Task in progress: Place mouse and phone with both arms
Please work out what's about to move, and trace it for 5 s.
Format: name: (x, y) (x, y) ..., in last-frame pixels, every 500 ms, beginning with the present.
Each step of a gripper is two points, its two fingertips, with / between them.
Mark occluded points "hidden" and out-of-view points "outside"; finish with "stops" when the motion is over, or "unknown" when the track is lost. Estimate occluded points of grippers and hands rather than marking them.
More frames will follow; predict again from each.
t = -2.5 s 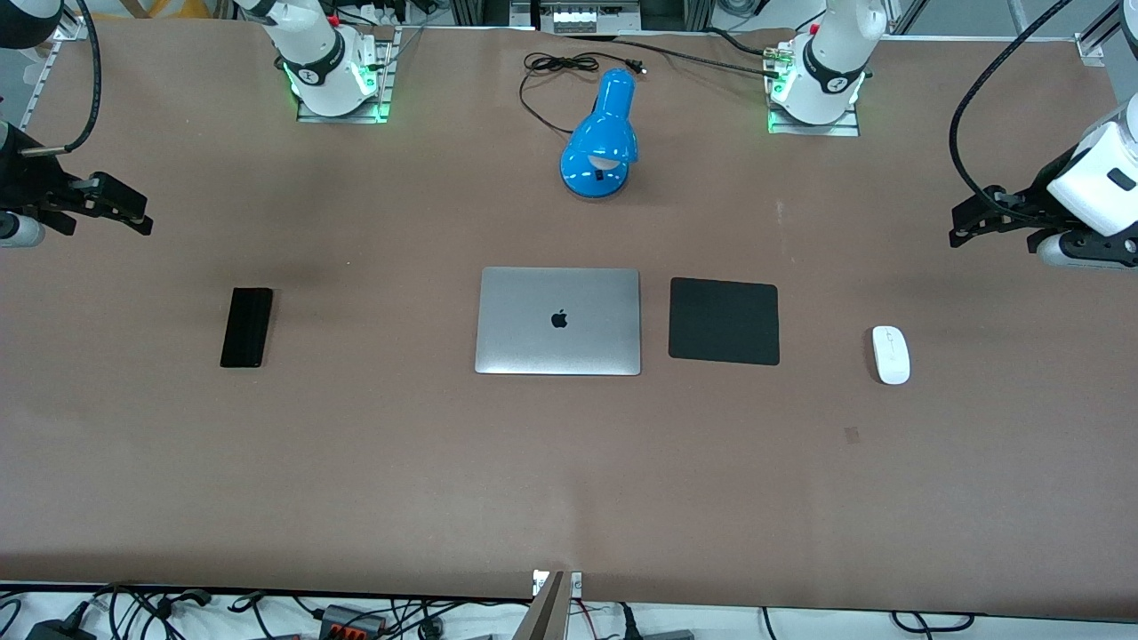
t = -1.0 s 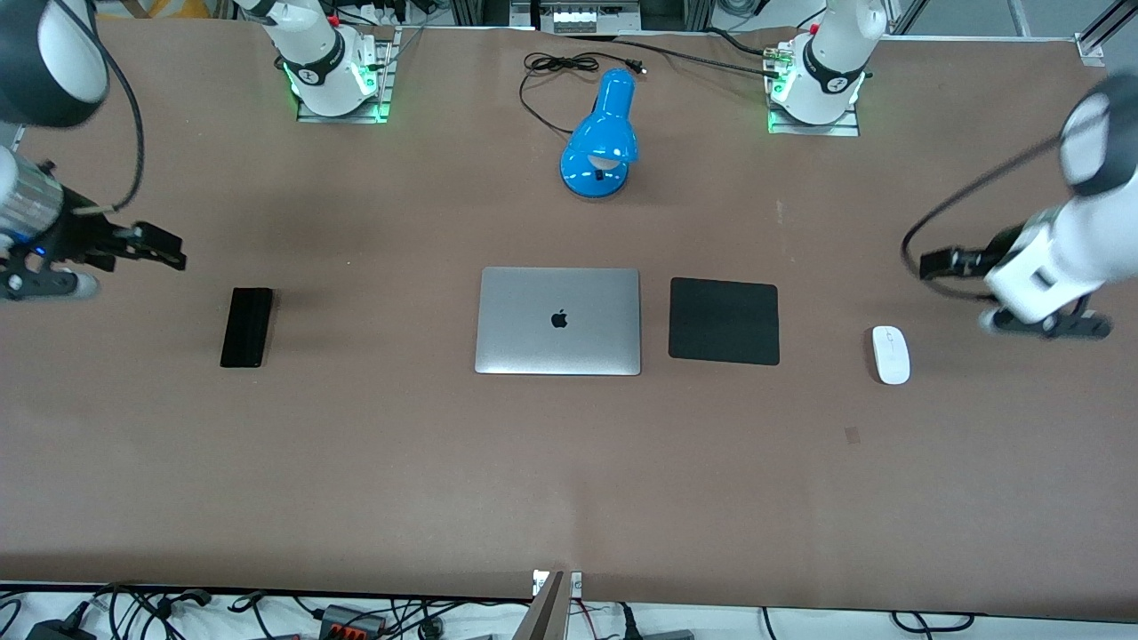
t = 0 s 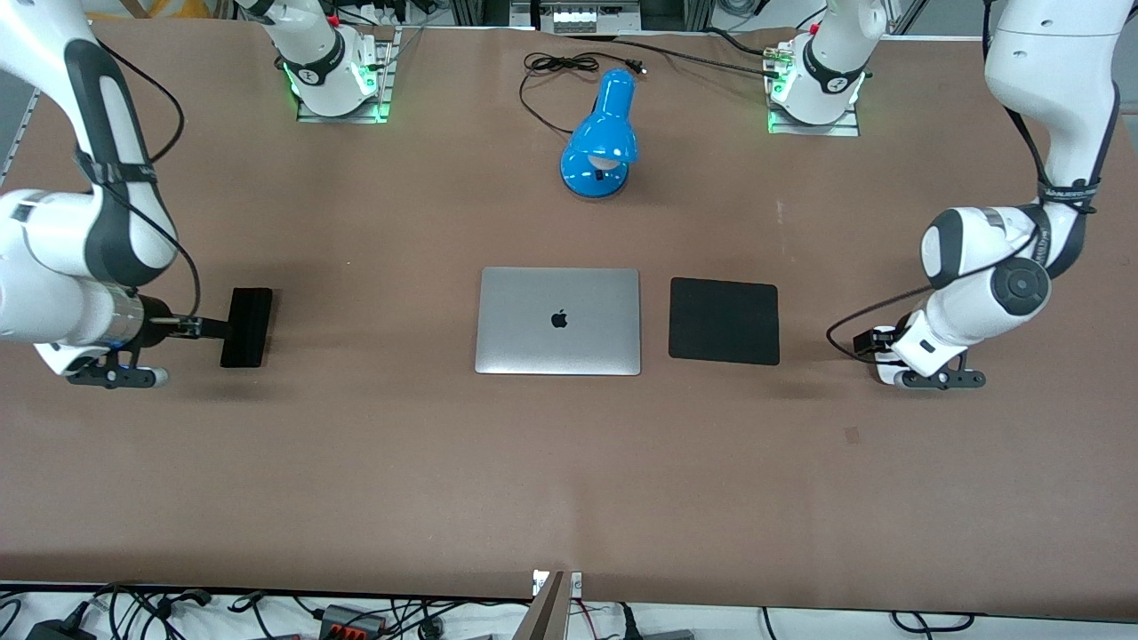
white computer mouse: (891, 354) (891, 354) (891, 354) (895, 357) (867, 352) (795, 340) (766, 332) (737, 324) stops
black smartphone: (247, 327) (247, 327) (247, 327) (247, 327) (247, 327) (247, 327) (247, 327) (247, 327) (242, 330) (256, 337) (349, 332)
robot's left gripper: (862, 352)/(909, 351) (871, 351)/(918, 352) (863, 350)/(906, 351) (879, 359)/(910, 360) (858, 347)/(890, 351) (758, 325)/(788, 329) (720, 319)/(748, 323) (723, 322)/(768, 326) (800, 333)/(853, 338) (882, 343)/(945, 351) (934, 335)/(1004, 342)
robot's right gripper: (176, 329)/(226, 332) (210, 330)/(255, 333) (213, 327)/(258, 332) (220, 331)/(264, 335) (223, 330)/(266, 333) (224, 330)/(267, 332) (226, 326)/(270, 328) (225, 325)/(267, 328) (229, 324)/(265, 327) (230, 338)/(270, 337) (343, 329)/(383, 328)

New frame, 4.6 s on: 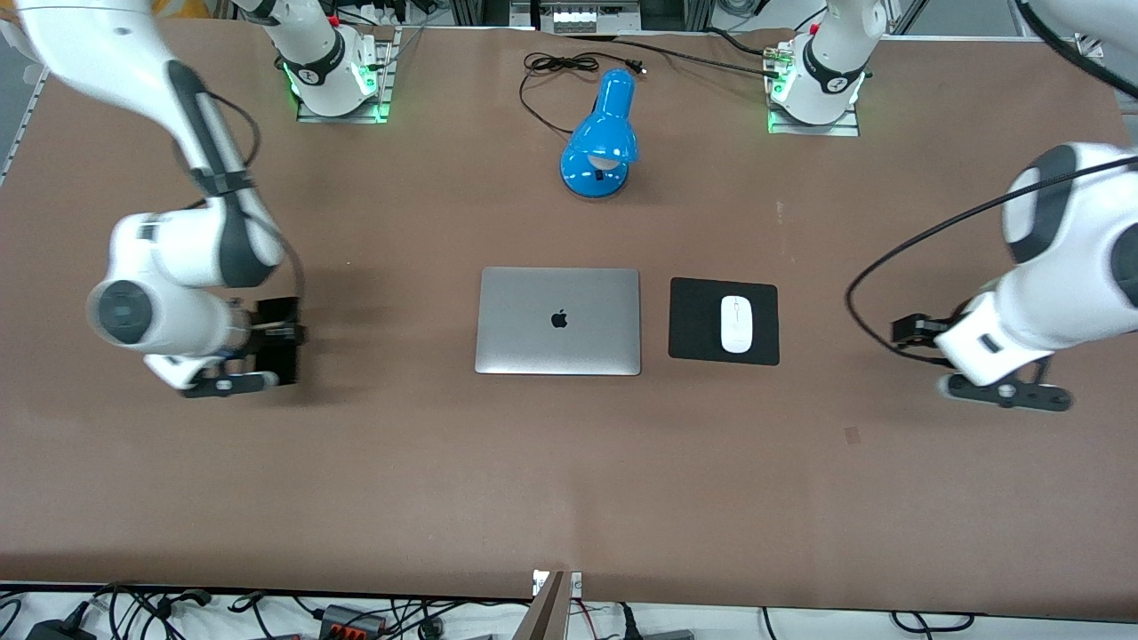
black smartphone: (274, 341) (364, 331) (413, 325) (435, 323) (442, 321) stops
robot's left gripper: (905, 342)/(971, 350) (941, 330)/(1013, 337) (971, 307)/(1045, 312) (963, 288)/(1031, 290) (977, 266)/(1045, 266) stops
robot's right gripper: (259, 343)/(300, 339) (362, 325)/(401, 324) (395, 323)/(432, 324) (417, 322)/(454, 322) (422, 320)/(458, 320) (420, 319)/(465, 319) (404, 328)/(453, 328) (333, 330)/(392, 330) (238, 339)/(302, 340) (164, 339)/(230, 342) (80, 324)/(151, 330)

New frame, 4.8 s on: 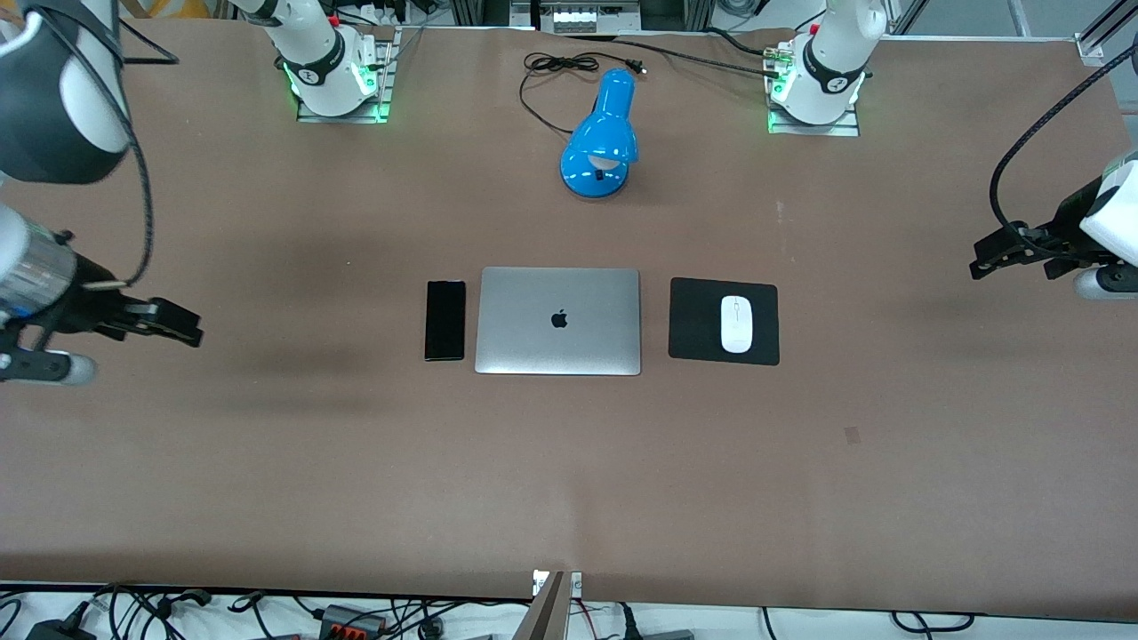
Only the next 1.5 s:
robot's right gripper: (126, 334)/(195, 339) (46, 310)/(118, 315) (60, 285)/(130, 289) (82, 254)/(149, 256)

